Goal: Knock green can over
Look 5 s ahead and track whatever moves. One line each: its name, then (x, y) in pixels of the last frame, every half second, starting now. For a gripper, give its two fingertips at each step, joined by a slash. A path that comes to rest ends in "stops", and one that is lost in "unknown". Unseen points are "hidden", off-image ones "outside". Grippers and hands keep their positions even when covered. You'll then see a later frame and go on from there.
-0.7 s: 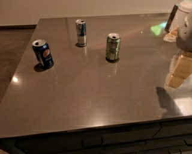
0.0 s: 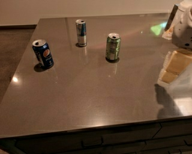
green soda can: (113, 47) (113, 47) (113, 47) (113, 47) (113, 47) (113, 47) (113, 47) (113, 47) (115, 45) (117, 41) (117, 41)
robot gripper: (161, 84)/(165, 65) (147, 73)/(153, 55) (132, 61)/(141, 45) (122, 56)/(133, 40) (114, 54)/(125, 40) (108, 52)/(119, 40) (104, 51)/(116, 39) (103, 49)/(112, 40) (106, 46)/(111, 38) (108, 42)/(113, 35) (108, 43)/(113, 36)

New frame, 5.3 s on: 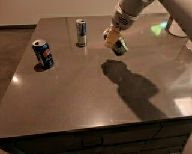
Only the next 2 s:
green soda can: (116, 42) (114, 45) (113, 48) (112, 50) (110, 53)
robot gripper: (107, 46)/(112, 38) (106, 51)/(111, 43) (105, 55)/(109, 46) (105, 58)/(108, 48) (105, 61)/(107, 51)

